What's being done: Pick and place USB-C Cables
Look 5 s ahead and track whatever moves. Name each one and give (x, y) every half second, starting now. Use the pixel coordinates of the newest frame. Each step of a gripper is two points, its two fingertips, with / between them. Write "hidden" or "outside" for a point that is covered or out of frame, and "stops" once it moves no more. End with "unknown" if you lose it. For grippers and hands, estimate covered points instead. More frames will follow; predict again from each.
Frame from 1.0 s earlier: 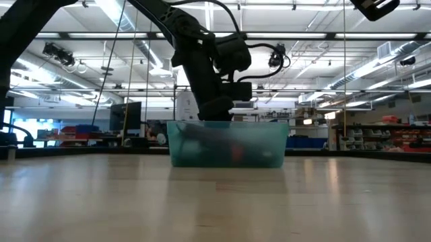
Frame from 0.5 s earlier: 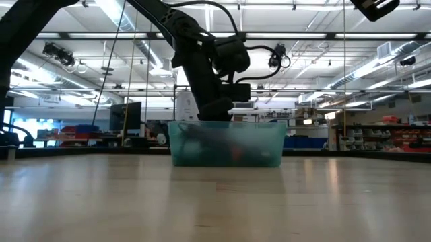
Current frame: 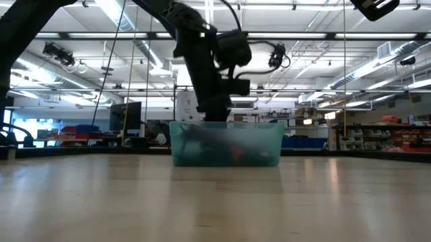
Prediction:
translucent teal plastic bin: (226, 144) (226, 144) (226, 144) (226, 144) (231, 144) (236, 144) stops
robot's left gripper: (226, 145)/(227, 146) (231, 61)/(231, 60) (143, 123)/(143, 123) (160, 147)/(160, 148) (185, 142)/(185, 142) (146, 135)/(146, 135) (187, 39)/(187, 38) (134, 48)/(134, 48) (117, 51)/(117, 51) (113, 52)/(113, 52) (110, 68)/(110, 68)
robot's right gripper: outside (417, 16)/(416, 16) (430, 41)/(429, 42) (416, 41)/(415, 42) (415, 40)/(415, 41) (394, 46)/(394, 46) (292, 55)/(292, 55) (332, 39)/(332, 39) (347, 52)/(347, 52) (352, 59)/(352, 60) (347, 63)/(347, 63)

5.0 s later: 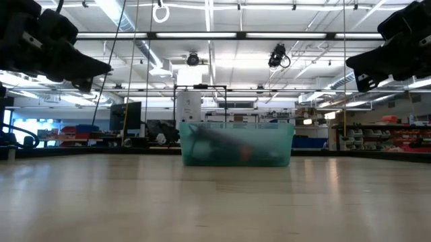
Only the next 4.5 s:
robot's left gripper: (110, 68)/(110, 68) (110, 72)/(108, 71) (110, 72)/(108, 71) (110, 72)/(108, 71) (110, 72)/(108, 71) (110, 72)/(108, 71) (100, 67)/(98, 65) stops

